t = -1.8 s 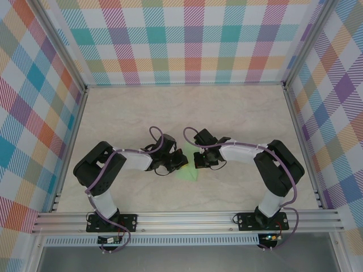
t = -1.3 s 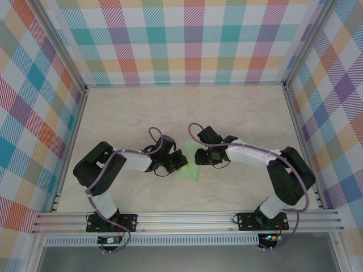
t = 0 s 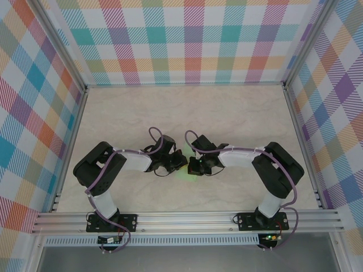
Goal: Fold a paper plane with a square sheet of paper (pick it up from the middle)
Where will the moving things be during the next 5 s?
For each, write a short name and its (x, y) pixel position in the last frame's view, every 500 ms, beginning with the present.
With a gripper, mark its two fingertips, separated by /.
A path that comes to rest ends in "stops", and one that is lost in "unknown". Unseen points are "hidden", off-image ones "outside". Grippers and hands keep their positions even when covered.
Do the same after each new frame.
robot's left gripper: (187, 164)/(187, 164) (187, 164)/(187, 164) (187, 164)/(187, 164) (187, 164)/(187, 164) (187, 164)/(187, 164) (185, 165)/(185, 165) (184, 165)/(184, 165) (182, 163)/(182, 163) (178, 157)/(178, 157) (173, 151)/(173, 151) (184, 160)/(184, 160)
robot's right gripper: (189, 173)/(190, 173) (189, 171)/(189, 171) (190, 177)/(191, 177) (190, 179)/(191, 179) (194, 184)/(195, 184) (187, 174)/(188, 174) (189, 177)/(189, 177) (189, 177)/(190, 177) (189, 178)/(189, 178) (190, 179)/(190, 179) (191, 180)/(192, 180)

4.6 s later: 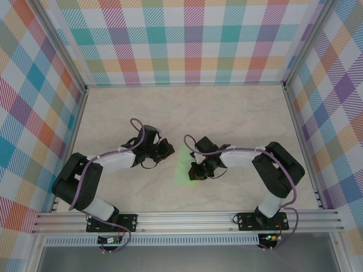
robot's left gripper: (174, 152)/(174, 152) (184, 160)/(184, 160) (184, 164)/(184, 164) (184, 163)/(184, 163) (184, 163)/(184, 163) (183, 163)/(183, 163) (183, 163)/(183, 163) (183, 163)/(183, 163) (182, 163)/(182, 163) (181, 160)/(182, 160) (181, 165)/(182, 164)
robot's right gripper: (191, 179)/(191, 179) (191, 180)/(192, 180) (189, 177)/(191, 178) (182, 170)/(183, 171) (184, 173)/(185, 173) (191, 182)/(193, 182) (191, 179)/(193, 179) (189, 184)/(191, 184) (200, 180)/(205, 181) (193, 169)/(200, 171) (193, 169)/(198, 171)

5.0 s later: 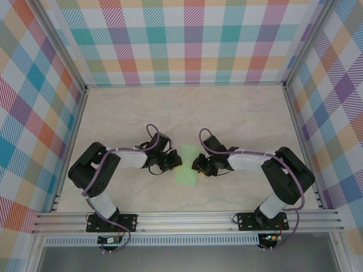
green paper sheet: (188, 165) (188, 165) (187, 164) (187, 164) (190, 155) (210, 139) (191, 159) (190, 161) stops
robot's left gripper: (181, 165)/(182, 164) (181, 164)/(182, 164) (180, 164)/(181, 163) (180, 162)/(181, 161) (164, 154)/(167, 152) (137, 160)/(144, 156) (120, 167)/(127, 161) (136, 166)/(144, 160) (159, 159)/(165, 156) (179, 153)/(182, 152) (178, 155)/(181, 154)
robot's right gripper: (193, 169)/(198, 171) (193, 169)/(198, 171) (191, 166)/(195, 168) (189, 166)/(193, 168) (191, 157)/(192, 157) (208, 140)/(209, 140) (180, 161)/(187, 159) (186, 162)/(190, 163) (183, 168)/(185, 169) (196, 161)/(201, 164) (195, 166)/(202, 169)

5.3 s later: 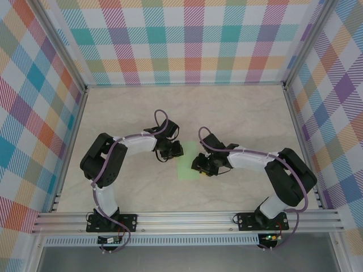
robot's right gripper: (193, 169)/(200, 172) (194, 172)/(199, 175) (194, 170)/(201, 173) (194, 175)/(200, 177) (190, 172)/(196, 174) (191, 168)/(198, 171) (193, 172)/(199, 175) (187, 167)/(193, 169) (194, 161)/(202, 164) (192, 163)/(198, 165) (187, 164)/(194, 166)

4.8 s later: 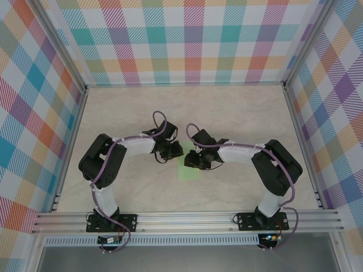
robot's right gripper: (187, 164)/(193, 166) (185, 175)/(193, 178) (177, 178)/(184, 182) (179, 172)/(186, 177) (185, 167)/(194, 172) (191, 160)/(201, 166) (186, 156)/(197, 160) (188, 155)/(200, 159) (187, 157)/(198, 161) (192, 160)/(203, 166) (191, 161)/(197, 165)

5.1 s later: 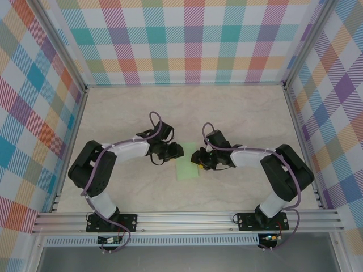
robot's left gripper: (176, 157)/(182, 155) (179, 165)/(181, 164) (181, 171)/(182, 170) (175, 170)/(180, 168) (174, 173)/(184, 176) (180, 178)/(190, 187) (183, 177)/(189, 183) (184, 177)/(184, 177) (182, 177)/(191, 186) (185, 174)/(187, 175) (186, 174)/(186, 174)

